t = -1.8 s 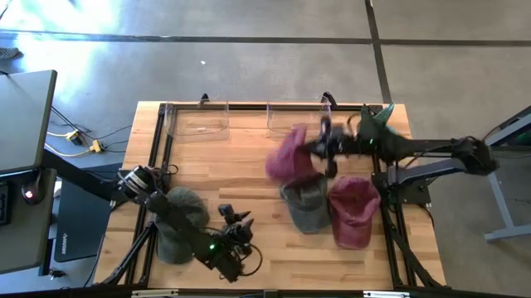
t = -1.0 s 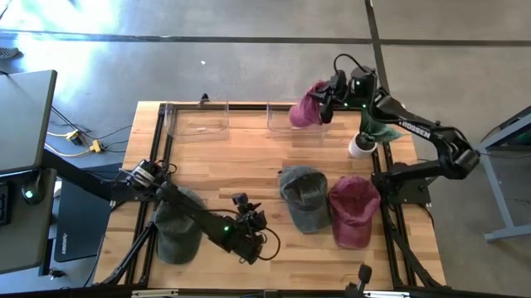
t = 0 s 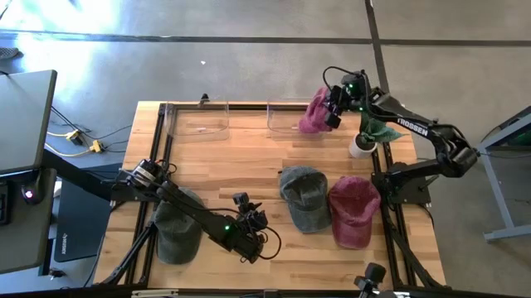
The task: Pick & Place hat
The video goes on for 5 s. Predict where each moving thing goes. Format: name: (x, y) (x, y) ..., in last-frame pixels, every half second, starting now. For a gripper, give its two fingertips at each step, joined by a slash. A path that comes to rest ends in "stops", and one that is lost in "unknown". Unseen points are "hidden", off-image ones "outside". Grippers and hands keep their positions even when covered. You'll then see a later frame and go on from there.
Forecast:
blue-grey cap: (304, 198) (304, 198) (304, 198) (304, 198) (304, 198) (304, 198) (304, 198) (292, 171) (280, 144) (287, 183) (288, 191)
robot's left gripper: (262, 204)/(264, 210) (263, 205)/(265, 211) (263, 204)/(266, 211) (263, 205)/(266, 211) (264, 204)/(266, 211) (278, 199)/(281, 206) (281, 202)/(283, 209) (274, 205)/(276, 212) (242, 193)/(246, 198) (258, 203)/(261, 209) (269, 201)/(272, 207)
robot's right gripper: (322, 103)/(325, 98) (317, 124)/(320, 116) (319, 119)/(319, 119) (324, 110)/(325, 108) (319, 133)/(321, 129) (316, 195)/(316, 192) (309, 182)/(308, 170) (299, 184)/(297, 180) (286, 162)/(286, 161) (305, 221)/(302, 215) (308, 234)/(302, 226)

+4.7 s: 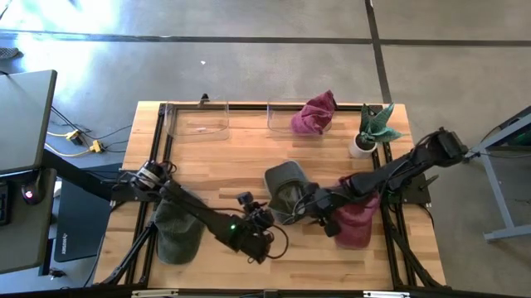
robot's left gripper: (267, 203)/(270, 210) (258, 194)/(262, 200) (265, 198)/(268, 205) (292, 203)/(293, 208) (276, 203)/(276, 203) (296, 225)/(296, 225) (292, 209)/(290, 220) (285, 209)/(284, 211) (294, 210)/(294, 210) (296, 215)/(296, 217) (291, 212)/(289, 225)
robot's right gripper: (308, 224)/(304, 215) (294, 216)/(292, 211) (295, 179)/(295, 178) (303, 195)/(303, 195) (314, 192)/(314, 192) (312, 210)/(312, 209) (315, 215)/(311, 205) (311, 216)/(307, 208) (308, 212)/(305, 205) (309, 211)/(308, 210) (310, 211)/(309, 210)

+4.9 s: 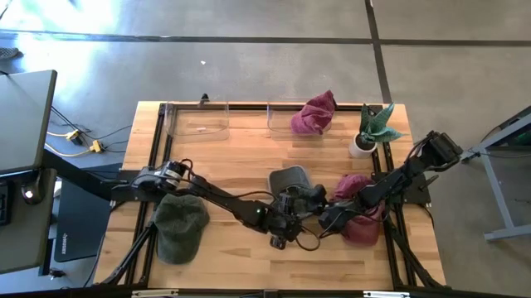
blue-grey cap: (293, 191) (296, 194) (299, 194) (299, 196) (298, 199) (298, 202) (295, 202) (289, 199) (288, 199) stops
robot's left gripper: (296, 213)/(294, 226) (285, 219)/(284, 225) (279, 217)/(278, 218) (287, 218)/(287, 221) (299, 217)/(298, 230) (307, 213)/(308, 220) (290, 208)/(290, 209) (276, 202)/(276, 203) (275, 194)/(275, 198) (290, 218)/(289, 227) (285, 224)/(284, 231)
robot's right gripper: (309, 212)/(309, 211) (314, 207)/(314, 207) (317, 209)/(317, 209) (316, 212)/(316, 212) (315, 211)/(315, 211) (316, 211)/(316, 211) (317, 216)/(317, 216) (307, 221)/(307, 221) (307, 222)/(305, 217) (310, 228)/(304, 217) (310, 227)/(305, 217)

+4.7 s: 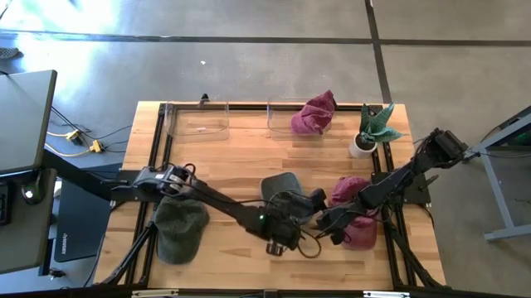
blue-grey cap: (287, 198) (283, 202) (279, 205) (277, 207) (277, 206) (275, 203) (273, 196) (270, 189) (270, 188) (274, 189) (275, 190)
robot's left gripper: (288, 222)/(287, 230) (285, 226)/(284, 231) (279, 231)/(279, 232) (282, 239)/(282, 240) (287, 244)/(286, 244) (277, 238)/(277, 239) (281, 217)/(281, 226) (268, 202)/(270, 210) (263, 189)/(267, 197) (291, 204)/(292, 208) (287, 207)/(288, 210)
robot's right gripper: (311, 228)/(306, 217) (312, 233)/(306, 221) (303, 235)/(299, 229) (295, 212)/(295, 211) (297, 202)/(297, 202) (303, 227)/(301, 223) (303, 232)/(299, 224) (299, 219)/(299, 219) (299, 216)/(299, 216) (305, 223)/(305, 223) (308, 227)/(308, 226)

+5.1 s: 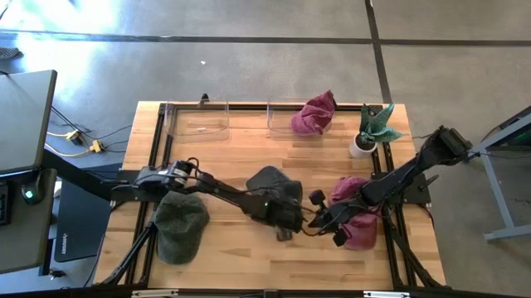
blue-grey cap: (275, 190) (280, 195) (277, 195) (276, 194) (275, 194) (278, 199) (277, 195) (277, 195) (275, 194) (265, 185) (237, 128)
robot's left gripper: (289, 212)/(289, 215) (283, 213)/(283, 217) (262, 212)/(263, 215) (268, 208)/(269, 211) (281, 206)/(281, 209) (283, 218)/(283, 222) (284, 213)/(284, 216) (279, 214)/(279, 217) (264, 206)/(265, 209) (227, 195)/(228, 198) (231, 199)/(232, 202)
robot's right gripper: (309, 226)/(309, 226) (304, 218)/(304, 218) (299, 200)/(299, 200) (301, 202)/(301, 202) (299, 204)/(299, 204) (308, 217)/(308, 217) (303, 227)/(301, 223) (298, 224)/(294, 215) (288, 220)/(286, 216) (277, 196)/(276, 195) (246, 121)/(246, 119)

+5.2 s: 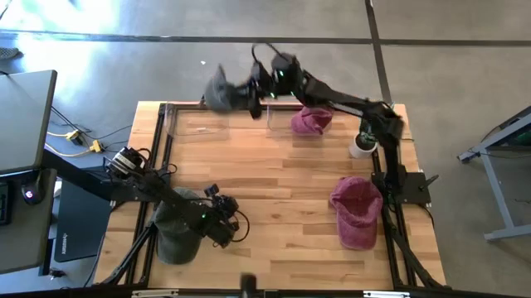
blue-grey cap: (222, 93) (218, 103) (223, 100) (223, 91) (219, 94) (216, 100) (222, 101) (217, 107) (213, 109) stops
robot's left gripper: (234, 200)/(235, 202) (241, 209)/(242, 212) (223, 212)/(224, 215) (217, 209)/(219, 212) (220, 200)/(222, 203) (219, 200)/(222, 203) (219, 200)/(222, 203) (220, 200)/(222, 203) (219, 200)/(221, 203) (219, 204)/(221, 207) (224, 204)/(226, 207)
robot's right gripper: (233, 93)/(233, 91) (221, 81)/(222, 80) (223, 81)/(224, 81) (223, 76)/(224, 75) (220, 83)/(221, 82) (222, 86)/(223, 84) (227, 88)/(227, 86) (223, 92)/(223, 89) (236, 89)/(234, 85) (270, 159)/(268, 148) (301, 206)/(298, 194)

